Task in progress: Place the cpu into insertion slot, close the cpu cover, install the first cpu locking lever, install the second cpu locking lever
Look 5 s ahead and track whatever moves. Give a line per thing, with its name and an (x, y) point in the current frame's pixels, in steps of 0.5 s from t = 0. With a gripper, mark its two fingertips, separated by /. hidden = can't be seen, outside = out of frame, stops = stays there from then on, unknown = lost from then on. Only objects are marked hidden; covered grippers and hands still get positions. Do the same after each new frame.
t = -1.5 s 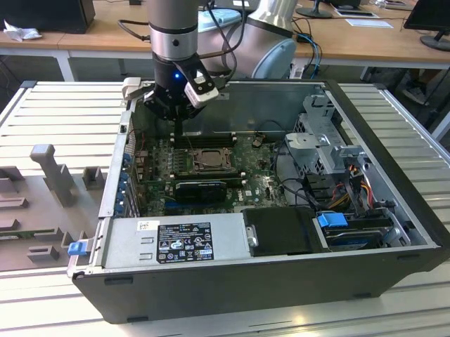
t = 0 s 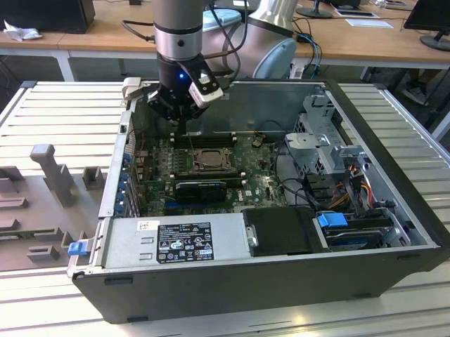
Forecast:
first metal cpu locking lever: (191, 142) (196, 142) (201, 142) (205, 143) (207, 143) (207, 143) (207, 143) (207, 143) stops
gripper: (183, 134)/(182, 134) (185, 134)/(185, 134) (194, 134)/(194, 134) (197, 132)/(197, 132) (201, 136)/(201, 136) (205, 139)/(205, 139) (208, 140)/(208, 140) (210, 139)/(210, 139) (213, 140)/(213, 140) (215, 141)/(215, 141) (216, 143)/(216, 143)

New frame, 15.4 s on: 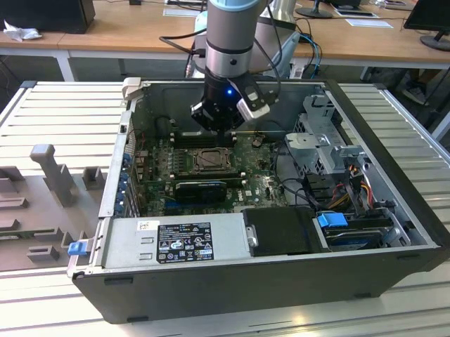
gripper: (220, 142)/(219, 142) (220, 144)/(220, 144) (220, 144)/(220, 144) (221, 148)/(221, 148) (222, 151)/(221, 151) (222, 153)/(222, 153) (223, 159)/(222, 159) (222, 161)/(222, 161) (218, 162)/(218, 162) (215, 163)/(214, 163) (204, 165)/(204, 165)

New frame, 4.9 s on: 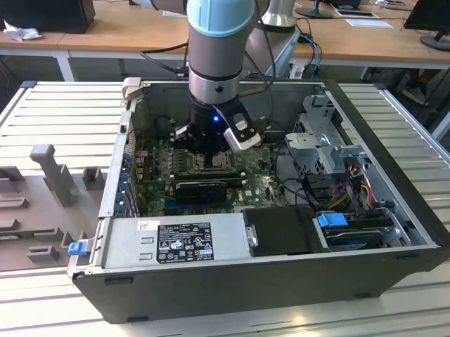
gripper: (207, 164)/(207, 164) (202, 169)/(202, 169) (201, 171)/(201, 172) (199, 171)/(199, 171) (197, 172)/(197, 172) (196, 173)/(196, 173) (194, 174)/(194, 174) (194, 173)/(194, 173) stops

